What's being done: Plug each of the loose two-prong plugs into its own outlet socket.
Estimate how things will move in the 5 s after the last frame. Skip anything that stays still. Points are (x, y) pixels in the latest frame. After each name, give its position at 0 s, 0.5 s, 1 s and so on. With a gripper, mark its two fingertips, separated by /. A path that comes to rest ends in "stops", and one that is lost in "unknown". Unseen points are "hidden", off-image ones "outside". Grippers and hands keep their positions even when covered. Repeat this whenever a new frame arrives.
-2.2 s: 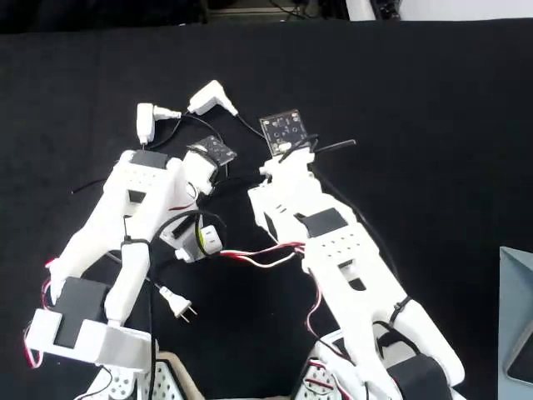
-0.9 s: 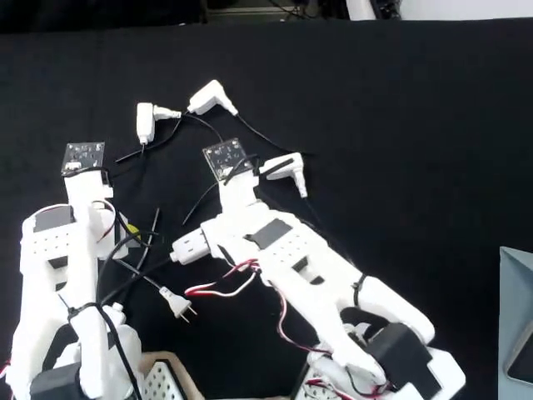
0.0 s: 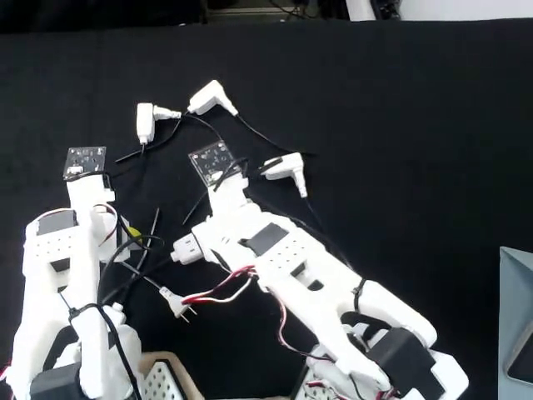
white outlet socket with black cord: (193, 246) (195, 248) (195, 248) (197, 221) (198, 174) (197, 157) (197, 151) stops
white two-prong plug with black cord: hidden hidden hidden hidden (210, 160) (207, 141) (206, 133) stops
left gripper: (142, 238)/(120, 214) (142, 238)/(120, 214) (142, 238)/(120, 214) (142, 238)/(120, 214) (142, 238)/(120, 215) (142, 240)/(121, 217) (139, 240)/(118, 218) (125, 237)/(101, 218) (95, 230)/(69, 216) (89, 228)/(62, 215) (88, 228)/(62, 215)
right gripper: (201, 238)/(211, 227) (198, 239)/(208, 227) (196, 240)/(206, 228) (199, 215)/(210, 203) (205, 169)/(217, 159) (203, 151)/(217, 141) (212, 167)/(231, 154) (209, 220)/(229, 203) (176, 295)/(191, 277) (172, 305)/(184, 289) (176, 298)/(185, 286)

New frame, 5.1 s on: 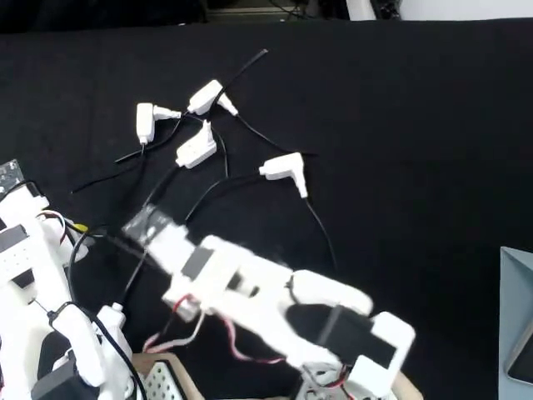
right gripper: (177, 297)/(186, 285) (249, 260)/(260, 251) (252, 258)/(263, 248) (255, 260)/(266, 250) (254, 262)/(265, 252) (253, 261)/(264, 252) (248, 256)/(259, 247) (253, 267)/(267, 254) stops

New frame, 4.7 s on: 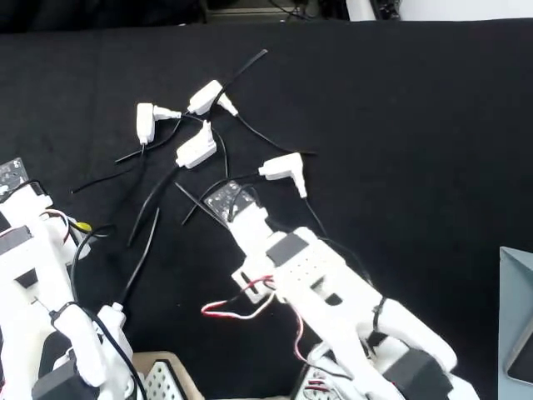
white two-prong plug with black cord: hidden hidden (247, 263) (244, 263) (245, 266) (243, 258) (238, 240) (230, 211) (212, 229) (216, 237) (220, 244)
left gripper: (92, 227)/(65, 214) (92, 227)/(65, 214) (92, 227)/(65, 214) (92, 227)/(65, 214) (92, 227)/(65, 214) (92, 227)/(65, 214) (97, 226)/(69, 212) (132, 188)/(90, 183) (173, 186)/(130, 189) (183, 195)/(138, 194) (192, 204)/(147, 199)
right gripper: (252, 268)/(268, 254) (246, 268)/(259, 257) (242, 269)/(253, 260) (239, 269)/(251, 260) (240, 271)/(252, 262) (238, 263)/(250, 254) (233, 246)/(245, 237) (219, 215)/(236, 207) (198, 229)/(216, 219) (202, 236)/(220, 226) (206, 243)/(223, 233)

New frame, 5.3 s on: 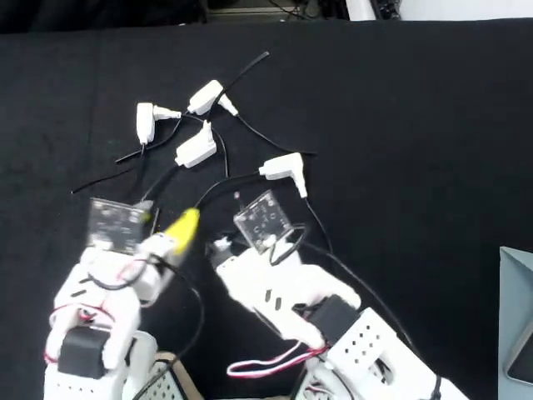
white two-prong plug with black cord: (222, 248) (242, 242) stops
white outlet socket with black cord: hidden (108, 327) (108, 327) (108, 327) hidden (160, 263) (168, 259) (164, 254) (158, 254) (163, 256) (167, 254)
left gripper: (197, 210)/(152, 202) (134, 237)/(111, 221) (147, 292)/(118, 268) (149, 295)/(117, 284) (153, 283)/(124, 276) (177, 265)/(152, 255) (194, 267)/(160, 258) (188, 264)/(155, 252) (175, 262)/(148, 249) (179, 265)/(152, 252) (184, 257)/(156, 238)
right gripper: (208, 248)/(226, 237) (227, 241)/(245, 232) stops

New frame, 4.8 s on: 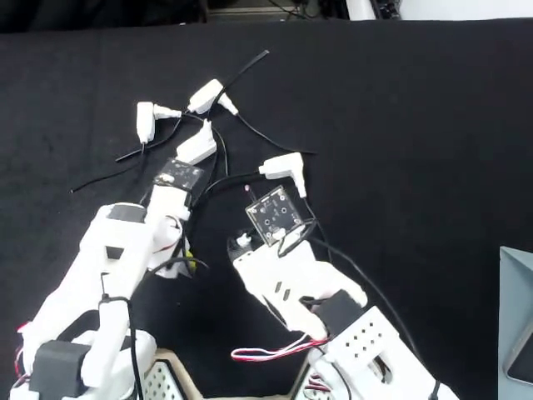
white outlet socket with black cord: (172, 257) (159, 250) (166, 251) (172, 251) (176, 251) (177, 251) (177, 251) hidden hidden hidden hidden
left gripper: (193, 269)/(162, 253) (169, 239)/(148, 216) (181, 246)/(155, 227) (192, 254)/(162, 237) (175, 245)/(147, 225) (134, 232)/(111, 209) (85, 241)/(60, 236) (85, 248)/(59, 242) stops
right gripper: (230, 242)/(248, 233) (230, 242)/(248, 234) (230, 242)/(248, 234) (230, 242)/(248, 234) (228, 243)/(247, 235) (216, 246)/(233, 236) (170, 253)/(181, 238) (154, 257)/(166, 242) (153, 258)/(165, 244) (155, 259)/(166, 245) (160, 261)/(171, 246)

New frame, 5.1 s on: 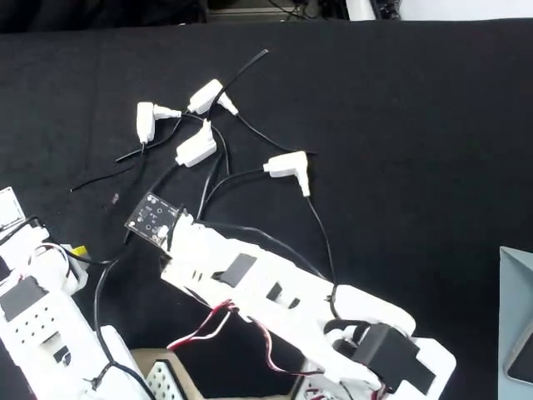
white two-prong plug with black cord: hidden (162, 240) (160, 239) (159, 238) (159, 237) (154, 230) (203, 219) (274, 253) (277, 259) stops
left gripper: (85, 248)/(59, 242) (86, 249)/(60, 244) (87, 250)/(61, 245) (81, 252)/(55, 249) stops
right gripper: (162, 261)/(172, 246) (164, 254)/(173, 240) (163, 250)/(172, 236) (159, 247)/(168, 234) (157, 245)/(166, 232) (153, 238)/(162, 225) (202, 227)/(211, 215) (272, 261)/(281, 249) (275, 266)/(284, 254) stops

